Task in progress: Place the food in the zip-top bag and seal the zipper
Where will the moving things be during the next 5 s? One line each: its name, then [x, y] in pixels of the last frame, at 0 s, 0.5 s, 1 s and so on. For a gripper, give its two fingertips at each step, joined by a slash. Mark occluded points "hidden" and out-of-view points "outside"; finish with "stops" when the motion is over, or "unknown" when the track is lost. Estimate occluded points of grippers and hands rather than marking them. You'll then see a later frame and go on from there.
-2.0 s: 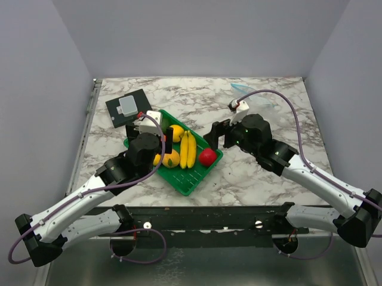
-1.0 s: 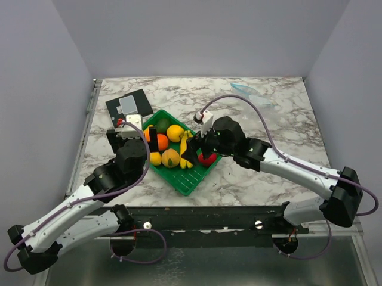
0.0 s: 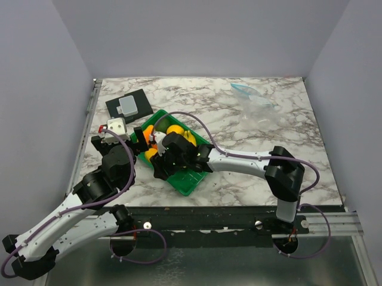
green fruit tray: [174, 152] [174, 152] [176, 151] [192, 156] [209, 159] [226, 163] stops
red apple: hidden [208, 157] [211, 155] [226, 161] hidden hidden hidden [254, 182] stops
robot's right gripper: [155, 176]/[161, 168] [159, 177]/[164, 172] [164, 176]/[165, 175] [179, 179]/[181, 178] [193, 179]/[194, 178] [202, 178]/[203, 178] [199, 178]/[210, 175] [198, 161]/[216, 155] [213, 129]/[234, 125] [229, 110]/[250, 107] [236, 103]/[254, 103]

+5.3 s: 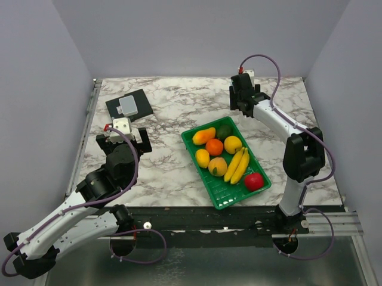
clear zip-top bag with blue zipper: [256, 107] [254, 107] [249, 100] [240, 93] [226, 104] [216, 117] [212, 126] [213, 131] [212, 133] [211, 135] [205, 134]
robot's left gripper: [116, 135]/[142, 131] [117, 135]/[143, 132] [118, 135]/[145, 132] [122, 135]/[149, 133] [130, 134]/[155, 133] [139, 127]/[162, 126] [150, 122]/[172, 122] [161, 122]/[180, 122] [173, 127]/[186, 128] [180, 134]/[187, 135] [181, 135]/[181, 135]
robot's right gripper: [238, 105]/[254, 104] [244, 106]/[247, 106] [249, 105]/[249, 105] [247, 100]/[247, 100] [235, 113]/[235, 113] [227, 128]/[227, 128] [228, 138]/[228, 138] [233, 142]/[233, 142] [231, 143]/[231, 143] [232, 142]/[232, 142] [230, 143]/[231, 140]

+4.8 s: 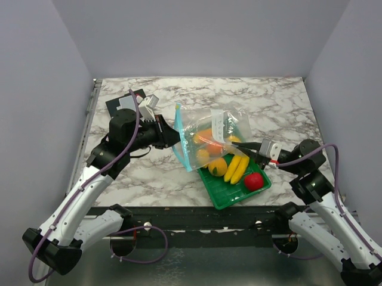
clear zip-top bag with blue zipper: [211, 136] [199, 131] [187, 130] [174, 130] [161, 129] [160, 130] [159, 131] [159, 133] [159, 135] [159, 136] [159, 139]
robot's left gripper: [183, 135]/[184, 136] [173, 130]/[173, 130] [156, 123]/[156, 123] [148, 124]/[148, 124] [144, 125]/[144, 125] [142, 127]/[142, 127] [141, 127]/[141, 127] [142, 129]/[143, 129] [141, 133]/[144, 133] [142, 136]/[142, 136] [138, 134]/[138, 134]
robot's right gripper: [232, 142]/[232, 142] [225, 143]/[229, 134] [216, 137]/[221, 126] [202, 131]/[208, 122] [177, 129]/[186, 121] [156, 130]/[167, 122] [157, 129]/[165, 125] [164, 127]/[164, 127] [163, 123]/[163, 123] [166, 125]/[166, 125] [177, 131]/[177, 131]

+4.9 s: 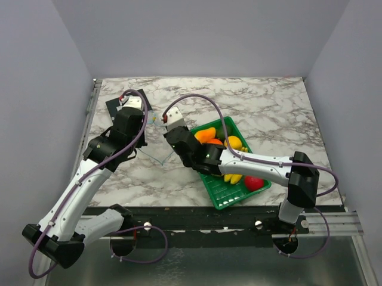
clear zip-top bag with blue zipper: [158, 139] [163, 141] [166, 141] [166, 141] [164, 143] [162, 144] stops
robot's left gripper: [139, 134]/[139, 134] [140, 136]/[140, 136] [138, 133]/[138, 133] [144, 133]/[144, 133] [143, 136]/[143, 136] [147, 137]/[147, 137] [148, 137]/[148, 138] [149, 138]/[149, 138] stops
robot's right gripper: [175, 131]/[175, 131] [186, 129]/[186, 129] [184, 131]/[184, 131] [180, 137]/[180, 137] [177, 138]/[179, 138] [175, 132]/[184, 129] [189, 139]/[201, 135] [205, 150]/[222, 146] [208, 163]/[228, 161] [209, 168]/[227, 166] [212, 164]/[228, 163]

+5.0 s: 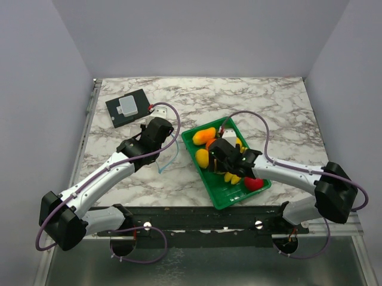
peach with green leaf: [219, 165] [207, 156] [185, 144] [172, 143] [169, 149] [161, 157] [154, 155] stops
robot's right gripper: [212, 164]/[228, 163] [200, 156]/[215, 152] [178, 145]/[191, 141] [166, 145]/[178, 140] [163, 149]/[175, 144] [160, 149]/[176, 144] [165, 147]/[181, 141] [183, 147]/[202, 143] [207, 153]/[227, 151] [231, 169]/[252, 171] [242, 175]/[264, 181]

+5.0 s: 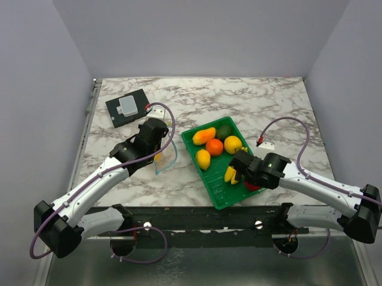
red apple: [254, 182] [254, 182] [253, 181] [252, 180] [244, 168] [219, 152] [192, 143] [173, 141] [169, 150] [167, 156] [163, 158]
robot's right gripper: [242, 175]/[264, 181] [243, 174]/[264, 179] [245, 175]/[264, 180] [248, 176]/[262, 180] [242, 162]/[257, 166] [214, 147]/[228, 148] [190, 139]/[202, 139] [169, 139]/[181, 138] [163, 147]/[175, 146] [159, 149]/[176, 147] [165, 146]/[181, 143]

